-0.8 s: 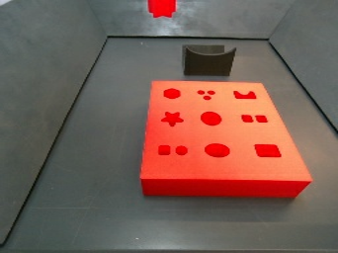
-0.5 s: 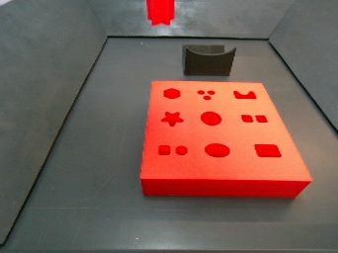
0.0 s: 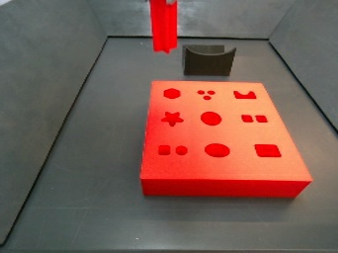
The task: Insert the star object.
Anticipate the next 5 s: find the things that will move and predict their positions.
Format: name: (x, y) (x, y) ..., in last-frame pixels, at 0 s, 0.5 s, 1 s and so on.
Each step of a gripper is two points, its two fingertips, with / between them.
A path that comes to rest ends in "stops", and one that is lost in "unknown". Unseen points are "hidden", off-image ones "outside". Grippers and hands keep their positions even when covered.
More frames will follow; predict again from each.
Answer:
red star peg: (164, 24) (167, 42) (169, 57) (170, 71) (169, 76) (172, 80) (177, 83) (175, 87) (173, 90) (174, 93) (174, 98)
gripper: (172, 2)/outside (171, 40)/(151, 33) (172, 53)/(157, 44) (170, 70)/(154, 61) (169, 76)/(152, 67) (163, 82)/(145, 74) (183, 81)/(162, 74) (180, 85)/(159, 78) (178, 89)/(157, 83) (182, 92)/(161, 85) (177, 91)/(156, 84)

